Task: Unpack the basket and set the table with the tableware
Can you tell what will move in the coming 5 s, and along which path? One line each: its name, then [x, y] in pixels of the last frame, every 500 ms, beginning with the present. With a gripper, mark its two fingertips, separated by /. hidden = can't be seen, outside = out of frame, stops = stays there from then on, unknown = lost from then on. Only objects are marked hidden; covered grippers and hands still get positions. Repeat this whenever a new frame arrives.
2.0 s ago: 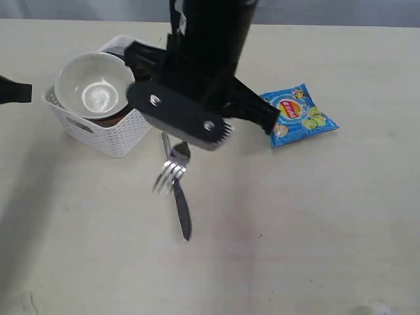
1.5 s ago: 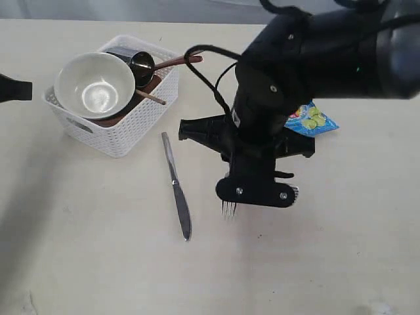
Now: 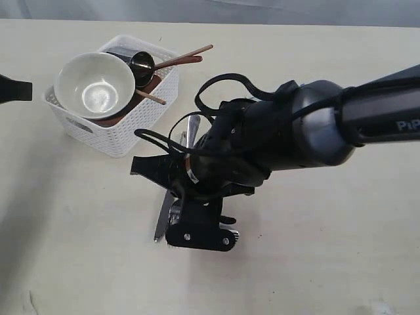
silver fork: [184, 181] [192, 185] [200, 188] stops
robot's right gripper: [183, 188]/[181, 188] [209, 185]/[206, 185] [205, 192]/[202, 192] [199, 197]/[197, 197] [203, 196]/[200, 195] [210, 187]/[185, 183] [167, 99]/[150, 71] [146, 40]/[161, 21] [129, 94]/[145, 77] [136, 100]/[152, 83] [139, 109]/[155, 92]

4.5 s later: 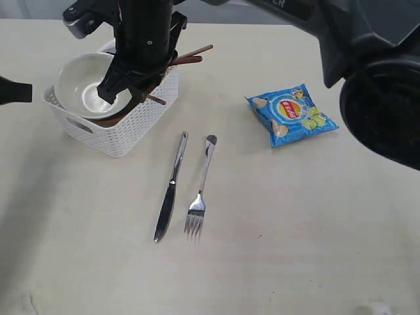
wooden chopstick: [118, 84] [118, 84] [118, 84] [118, 84] [124, 80] [123, 69] [123, 58] [135, 34] hidden [354, 85] [366, 209]
steel cup: [130, 68] [130, 68] [130, 68] [130, 68] [123, 69] [123, 67] [123, 60] [125, 68] stops
robot's left gripper: [3, 89]/[4, 89] [3, 89]/[4, 89] [3, 90]/[3, 90] [3, 90]/[3, 90] [3, 90]/[3, 90] [3, 89]/[3, 89] [4, 84]/[4, 84] [4, 77]/[4, 77] [4, 69]/[5, 69] stops
robot's right gripper: [136, 100]/[152, 83] [139, 109]/[155, 92] [139, 109]/[155, 93] [145, 114]/[160, 97] [156, 106]/[158, 103] [157, 76]/[160, 73] [157, 55]/[160, 52] [156, 41]/[158, 38] outside [360, 97]/[365, 95] [384, 233]/[390, 232]

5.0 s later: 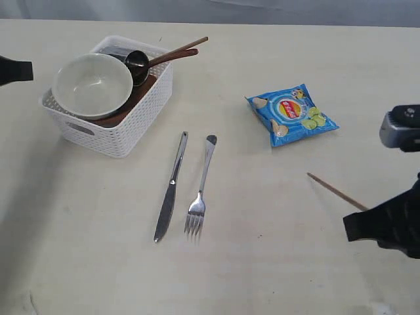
wooden chopstick: [366, 209] [354, 199] [333, 206] [322, 207] [317, 207] stops
white bowl: [93, 87] [93, 87] [93, 87] [93, 87] [93, 87] [93, 87] [93, 87] [94, 85] [96, 83] [102, 79] [114, 68]
robot's left gripper: [4, 67]/[5, 67] [4, 67]/[5, 67] [4, 67]/[5, 67] [4, 71]/[5, 71] [4, 71]/[5, 71] [4, 59]/[4, 59] [18, 27]/[53, 32] [54, 62]/[82, 68] [67, 66]/[71, 67] [67, 62]/[69, 62] [66, 37]/[68, 37]
robot's right gripper: [384, 233]/[390, 232] [369, 228]/[374, 228] [346, 246]/[351, 245] [330, 247]/[335, 246] [333, 256]/[362, 253] [287, 42]/[320, 36] outside outside stops

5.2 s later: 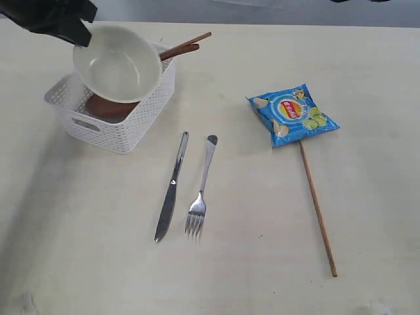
white bowl: [117, 64] [191, 96] [252, 154] [254, 169] stops
robot's left gripper: [87, 39]/[89, 39] [160, 64]/[161, 64] [224, 129]/[225, 130] [225, 146]/[227, 146] [210, 69]/[232, 73] [162, 6]/[181, 27] outside/[146, 3] [176, 9]/[176, 33] [192, 11]/[194, 34] [202, 21]/[202, 43] [206, 20]/[207, 43]

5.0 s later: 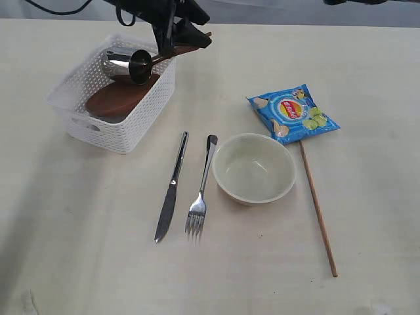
wooden chopstick: [162, 55] [162, 55] [161, 39] [159, 20] [152, 4] [169, 17] [177, 17] [191, 19] [206, 21] [213, 23] [220, 20]
steel cup: [127, 66] [127, 66] [123, 69] [119, 73] stops
robot's left gripper: [206, 20]/[207, 42] [206, 28]/[207, 48] [206, 36]/[207, 40] outside outside [234, 16]/[233, 20] outside outside outside outside outside
robot's right gripper: outside outside outside outside outside outside [283, 37]/[313, 17] [213, 41]/[247, 29] [221, 6]/[256, 13] outside/[249, 1] outside

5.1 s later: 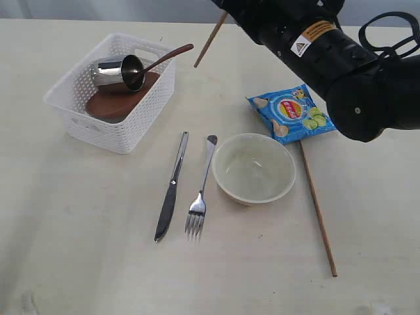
wooden chopstick: [222, 20] [243, 13] [264, 7] [285, 0] [373, 152] [361, 179] [350, 187] [345, 196] [339, 199] [336, 196] [327, 206]
robot's left gripper: outside outside outside outside [191, 1]/[191, 1] outside stops
robot's right gripper: outside outside outside outside [370, 143]/[365, 143] [357, 165]/[352, 164] [343, 179]/[339, 179] [338, 186]/[334, 187] [337, 196]/[333, 196] [336, 187]/[332, 187] [336, 187]/[317, 189]

